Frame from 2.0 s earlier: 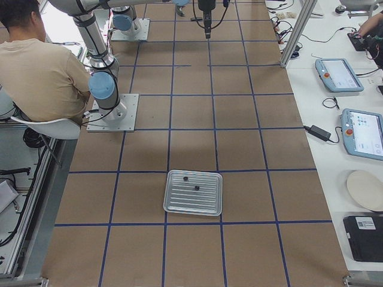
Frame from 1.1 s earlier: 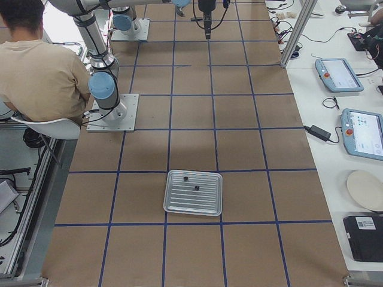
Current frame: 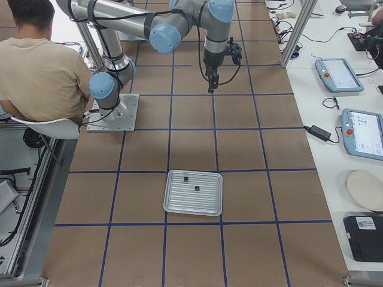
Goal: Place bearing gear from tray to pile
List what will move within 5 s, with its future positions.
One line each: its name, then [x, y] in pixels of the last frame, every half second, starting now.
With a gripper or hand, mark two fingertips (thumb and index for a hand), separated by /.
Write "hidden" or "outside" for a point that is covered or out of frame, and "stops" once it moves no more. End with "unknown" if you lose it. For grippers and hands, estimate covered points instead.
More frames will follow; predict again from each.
small black bearing gear: [186, 178] [186, 178] [186, 178] [186, 178] [186, 179] [187, 179] [189, 164] [194, 136] [199, 109] [198, 82] [198, 67]
robot's right gripper: [208, 77]/[211, 93] [201, 132]/[203, 150] [193, 163]/[197, 180] [188, 166]/[192, 183] [185, 172]/[188, 184] [186, 177]/[188, 182] [188, 177]/[188, 180] [196, 144]/[196, 147] [198, 107]/[198, 109] [198, 81]/[197, 82] [203, 60]/[202, 62]

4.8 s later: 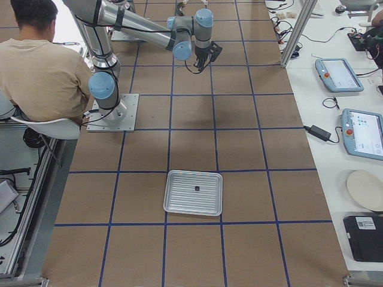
small black bearing gear: [197, 188] [197, 188] [197, 188] [197, 188] [197, 188] [197, 188] [197, 188] [197, 188] [198, 190] [199, 192] [200, 175]
robot's left gripper: outside outside outside outside [204, 11]/[205, 19] [202, 43]/[203, 51] [200, 56]/[201, 65] [199, 60]/[200, 69] [198, 62]/[200, 71] stops
robot's right gripper: [201, 69]/[200, 70] [204, 53]/[203, 55] [207, 50]/[200, 57] [210, 61]/[205, 72] [208, 84]/[207, 97] [202, 126]/[205, 141] [200, 160]/[206, 176] [197, 173]/[203, 189] [195, 178]/[200, 193] [195, 182]/[199, 194] [197, 185]/[198, 190]

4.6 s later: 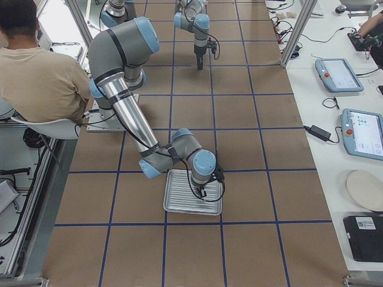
small black bearing gear: [199, 68] [203, 60] [206, 53] hidden hidden hidden hidden hidden hidden hidden hidden
small black bearing gear: [199, 193] [200, 168] [200, 143] [203, 114] [207, 85] [211, 58] stops
hand on the left: outside outside [62, 62]/[65, 57] [47, 53]/[49, 47] [28, 41]/[30, 34] [13, 31]/[15, 24] [28, 43]/[31, 36] [35, 50]/[38, 43] [37, 52]/[40, 45] stops
robot's left gripper: [198, 65]/[199, 71] [200, 65]/[200, 68] [204, 55]/[205, 58] [208, 29]/[207, 32] [203, 14]/[202, 16] [199, 11]/[199, 13] [204, 5]/[202, 11] [210, 8]/[208, 15] [214, 23]/[215, 30] [213, 41]/[216, 48] [209, 51]/[211, 59]
robot's right gripper: [196, 184]/[199, 193] [198, 183]/[199, 187] [199, 145]/[200, 149] [197, 99]/[196, 102] [208, 65]/[206, 68] [212, 54]/[210, 57] [218, 49]/[210, 59] [230, 44]/[224, 55] [223, 29]/[220, 40] [209, 29]/[207, 41] [211, 36]/[210, 47]

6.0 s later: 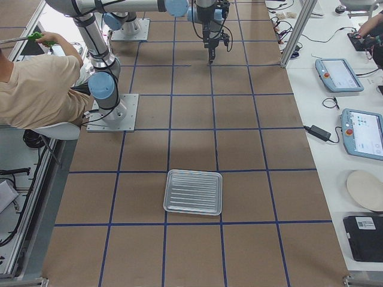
small black bearing gear: [211, 60] [215, 42] hidden hidden hidden hidden hidden hidden hidden hidden hidden
hand on the left: [36, 41]/[39, 35] [15, 31]/[18, 26] outside outside outside [13, 25]/[12, 18] [15, 27]/[15, 20] [17, 30]/[18, 23] [13, 31]/[15, 25] [6, 30]/[8, 25] [0, 30]/[2, 25]
robot's left gripper: [210, 59]/[210, 62] [214, 41]/[214, 43] [210, 18]/[210, 20] [204, 7]/[203, 8] [201, 7]/[201, 9] [200, 9]/[200, 11] [207, 0]/[205, 7] outside/[213, 4] outside/[209, 1] outside outside

